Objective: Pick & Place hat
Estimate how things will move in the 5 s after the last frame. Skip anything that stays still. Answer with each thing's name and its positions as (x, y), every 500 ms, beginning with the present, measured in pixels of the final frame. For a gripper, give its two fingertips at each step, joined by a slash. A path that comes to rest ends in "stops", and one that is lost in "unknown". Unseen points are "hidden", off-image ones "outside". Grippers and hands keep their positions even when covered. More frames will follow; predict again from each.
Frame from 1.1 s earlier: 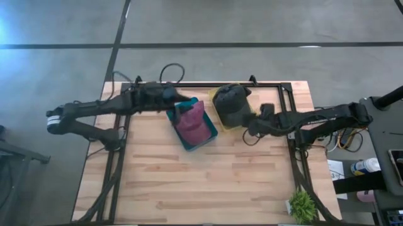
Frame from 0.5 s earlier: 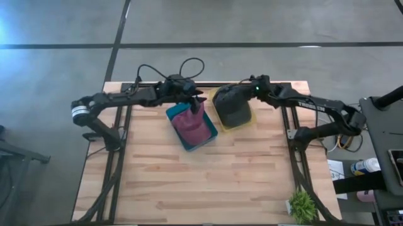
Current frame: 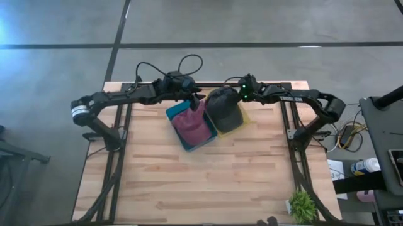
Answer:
pink cap: (193, 124) (191, 126) (189, 127) (188, 127) (188, 127) (189, 127) (188, 126) (186, 126) (185, 125) (183, 125) (187, 119)
robot's left gripper: (201, 90)/(205, 95) (196, 93)/(200, 98) (195, 92)/(199, 97) (191, 97)/(195, 101) (191, 105)/(193, 109) (179, 115)/(181, 121) (170, 119)/(171, 125) (168, 110)/(169, 116) (147, 123)/(152, 127) (159, 138)/(163, 139) (167, 126)/(172, 127)
robot's right gripper: (233, 95)/(238, 94) (223, 96)/(228, 94) (215, 95)/(219, 92) (222, 94)/(226, 90) (215, 94)/(218, 90) (213, 94)/(216, 89) (208, 113)/(212, 108) (212, 124)/(216, 121) (234, 108)/(238, 107) (242, 101)/(243, 100) (240, 108)/(240, 108)

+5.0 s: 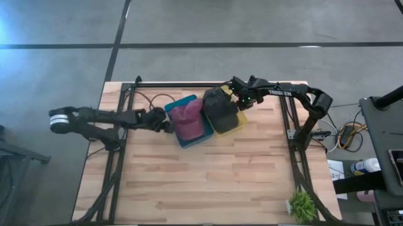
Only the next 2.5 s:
pink cap: (187, 119) (190, 109) stops
teal bin: (189, 121) (191, 110) stops
robot's left gripper: (167, 126)/(172, 127) (169, 109)/(174, 111) (164, 100)/(170, 103) (162, 103)/(166, 105) (155, 120)/(153, 125) (145, 131)/(139, 136)
robot's right gripper: (240, 108)/(240, 108) (242, 112)/(243, 112) (246, 104)/(246, 104) (242, 96)/(242, 96) (238, 121)/(239, 121) (234, 128)/(234, 128)

